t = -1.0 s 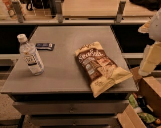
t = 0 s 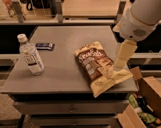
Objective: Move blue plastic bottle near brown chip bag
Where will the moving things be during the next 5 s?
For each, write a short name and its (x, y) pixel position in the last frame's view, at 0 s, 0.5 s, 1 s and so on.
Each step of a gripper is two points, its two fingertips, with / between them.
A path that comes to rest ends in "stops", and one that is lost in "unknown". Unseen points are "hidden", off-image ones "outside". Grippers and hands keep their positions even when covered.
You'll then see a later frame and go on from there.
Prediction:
robot gripper: (117, 70)/(116, 61) (100, 68)/(99, 60) (84, 67)/(83, 58) (72, 70)/(72, 60) (61, 73)/(62, 63) (51, 74)/(52, 65) (41, 74)/(43, 64) (33, 72)/(35, 62) (24, 66)/(27, 57) (24, 64)/(26, 56) (24, 61)/(25, 55)

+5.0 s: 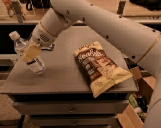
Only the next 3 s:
clear plastic tea bottle: (28, 54) (42, 50) (56, 46) (67, 44) (72, 44) (72, 46) (72, 51)
robot gripper: (24, 61)/(25, 55) (38, 56)/(39, 50) (53, 51)/(54, 45) (64, 49)/(65, 42) (69, 50)/(70, 43) (69, 53)/(69, 44) (69, 58)/(69, 47)

